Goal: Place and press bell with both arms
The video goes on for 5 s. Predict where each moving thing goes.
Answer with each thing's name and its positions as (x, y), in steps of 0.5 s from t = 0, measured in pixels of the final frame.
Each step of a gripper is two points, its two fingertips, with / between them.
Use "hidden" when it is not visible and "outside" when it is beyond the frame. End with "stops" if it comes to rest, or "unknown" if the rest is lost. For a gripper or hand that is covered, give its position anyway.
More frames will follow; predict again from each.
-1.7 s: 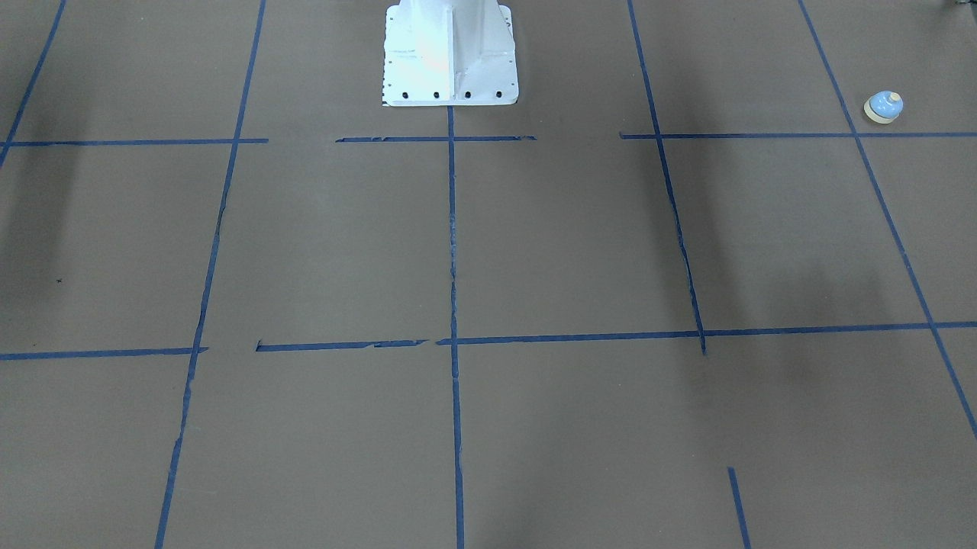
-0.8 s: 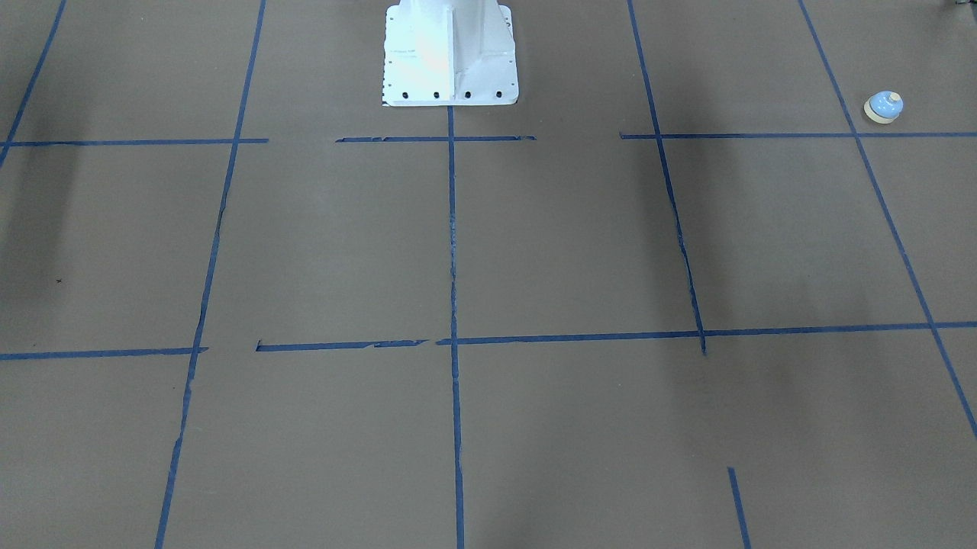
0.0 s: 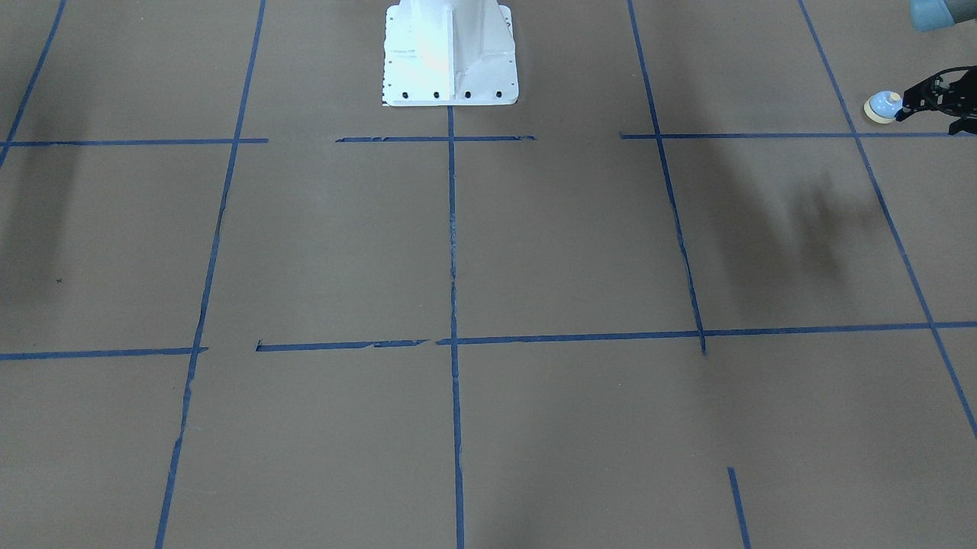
blue bell: (882, 107) (882, 107) (882, 107) (882, 107) (882, 107) (882, 107) (882, 107) (840, 130) (784, 161) (729, 192) (606, 253)
robot's left gripper: (947, 129)/(900, 116) (929, 111)/(886, 98) (921, 104)/(880, 92) (916, 101)/(874, 92) (911, 104)/(869, 95) (906, 111)/(865, 102) (897, 112)/(868, 105) (880, 121)/(850, 114) (833, 150)/(800, 148) (742, 195)/(707, 198) (603, 246)/(567, 255)

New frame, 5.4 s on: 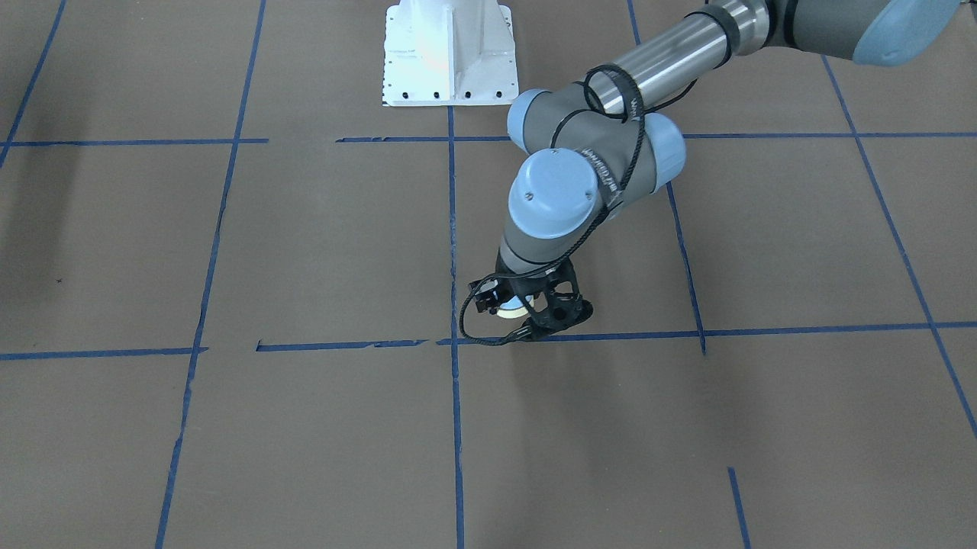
blue bell: (510, 300) (490, 322) (471, 344) (466, 352) stops
robot's left gripper: (533, 291)/(496, 304) (488, 334)/(452, 348) (482, 340)/(447, 354) (483, 339)/(442, 355) (493, 342)/(441, 362) (536, 349)/(478, 366) (686, 318)/(624, 320) (891, 282)/(827, 271) outside/(964, 216) outside outside
robot's right gripper: outside outside outside outside outside outside outside outside (96, 227)/(27, 254) (302, 256)/(237, 273) (448, 318)/(412, 322)

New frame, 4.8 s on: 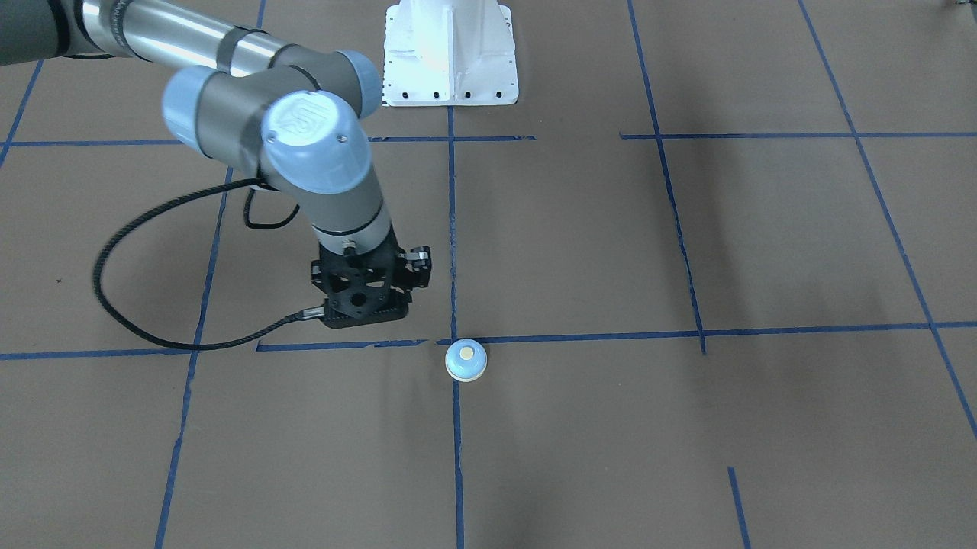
robot's right gripper: (408, 298)/(363, 304) (462, 336)/(459, 336) (465, 352)/(465, 352) (472, 353)/(472, 353) (468, 354)/(468, 354) (475, 353)/(475, 353) (488, 354)/(480, 354) (397, 365)/(334, 374) (151, 324)/(73, 350) outside outside

